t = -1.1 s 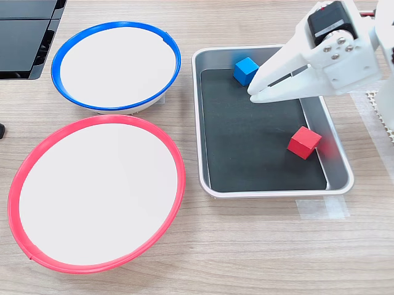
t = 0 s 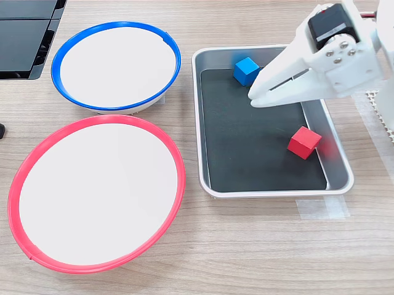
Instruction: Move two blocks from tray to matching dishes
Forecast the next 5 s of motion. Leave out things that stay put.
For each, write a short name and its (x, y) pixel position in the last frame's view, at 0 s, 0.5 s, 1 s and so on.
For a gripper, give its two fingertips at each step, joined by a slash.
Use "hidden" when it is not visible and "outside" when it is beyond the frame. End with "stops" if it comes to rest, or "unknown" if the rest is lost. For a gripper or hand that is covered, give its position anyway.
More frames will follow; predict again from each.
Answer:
red cube: (304, 143) (304, 143) (300, 140) (252, 151) (148, 189) (86, 213) stops
blue cube: (246, 71) (246, 71) (246, 71) (246, 71) (246, 71) (246, 71) (246, 71) (246, 71) (251, 74) (209, 63) (134, 53)
white robot gripper: (249, 97)/(252, 104) (293, 112)/(297, 110) (294, 140)/(301, 128) (261, 140)/(273, 127) (189, 125)/(206, 122) (196, 82)/(212, 86) (256, 32)/(277, 38) (235, 45)/(273, 52) (242, 65)/(273, 71) (197, 57)/(222, 64) (101, 42)/(135, 56)

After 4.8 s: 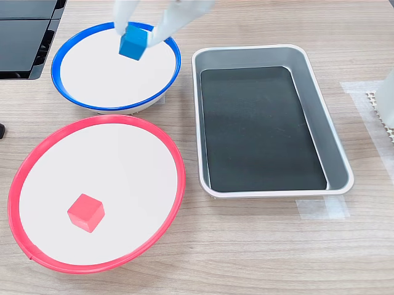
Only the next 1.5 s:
blue cube: (134, 42) (135, 70) (140, 68) (140, 68)
white robot gripper: (121, 33)/(148, 45) (73, 56)/(116, 71) (202, 36)/(203, 46) (236, 76)/(238, 85)

